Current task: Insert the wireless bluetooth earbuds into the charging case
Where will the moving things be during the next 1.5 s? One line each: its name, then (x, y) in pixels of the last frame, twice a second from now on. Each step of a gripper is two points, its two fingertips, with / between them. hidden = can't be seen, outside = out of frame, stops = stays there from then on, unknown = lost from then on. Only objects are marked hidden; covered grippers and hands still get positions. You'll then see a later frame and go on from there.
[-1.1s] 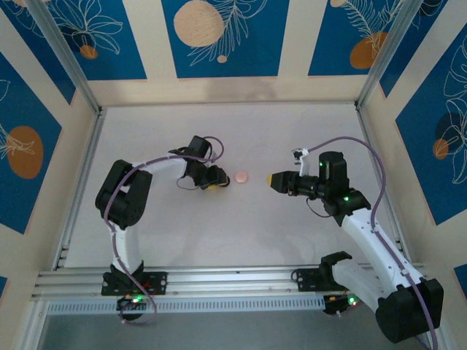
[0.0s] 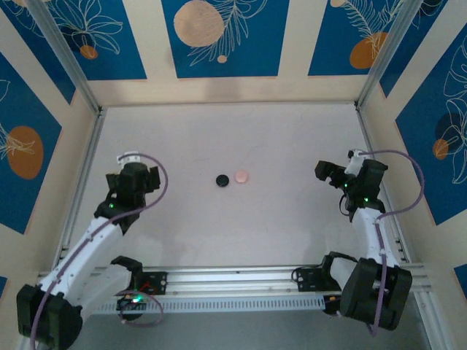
robot's left gripper: (119, 173)/(148, 168) (121, 189)/(148, 186) (131, 163)/(157, 162) (133, 166)/(159, 165)
robot's right gripper: (320, 164)/(342, 170) (318, 157)/(339, 162) (316, 148)/(339, 150) (318, 160)/(341, 163)

